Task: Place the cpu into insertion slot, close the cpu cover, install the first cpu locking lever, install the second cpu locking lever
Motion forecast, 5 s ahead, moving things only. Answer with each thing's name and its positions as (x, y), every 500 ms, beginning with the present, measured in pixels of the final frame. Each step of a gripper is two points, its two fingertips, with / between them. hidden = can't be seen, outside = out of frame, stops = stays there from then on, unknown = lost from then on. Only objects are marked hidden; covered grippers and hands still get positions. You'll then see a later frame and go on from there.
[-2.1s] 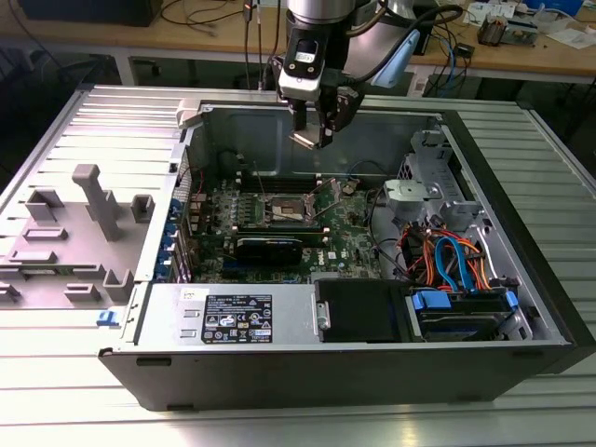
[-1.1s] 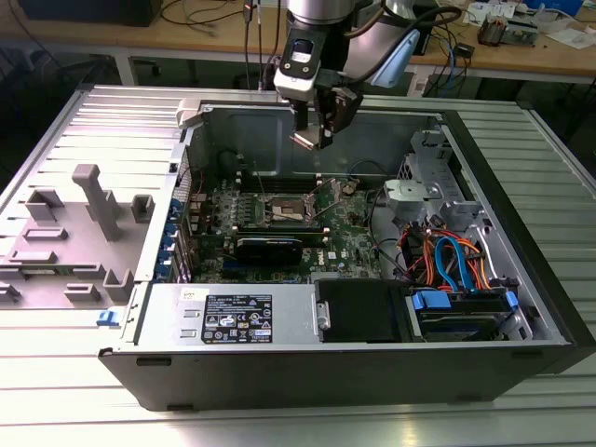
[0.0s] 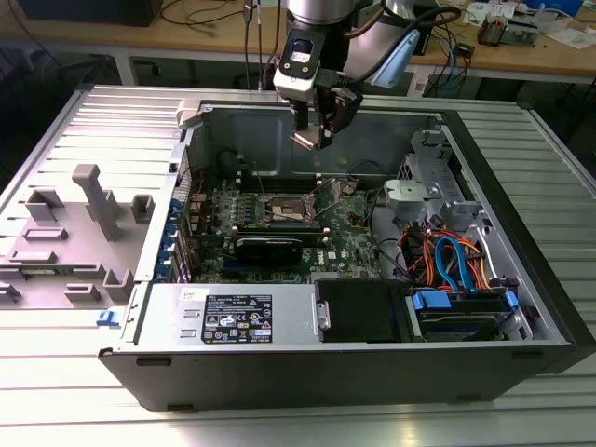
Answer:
gripper: (323, 145)/(302, 130) (323, 145)/(302, 130) (322, 147)/(304, 131) (322, 148)/(305, 132) (322, 149)/(305, 132) (322, 149)/(305, 132) (321, 150)/(305, 133) (320, 151)/(305, 134) (317, 154)/(302, 136) (315, 157)/(303, 139) (315, 159)/(304, 141)

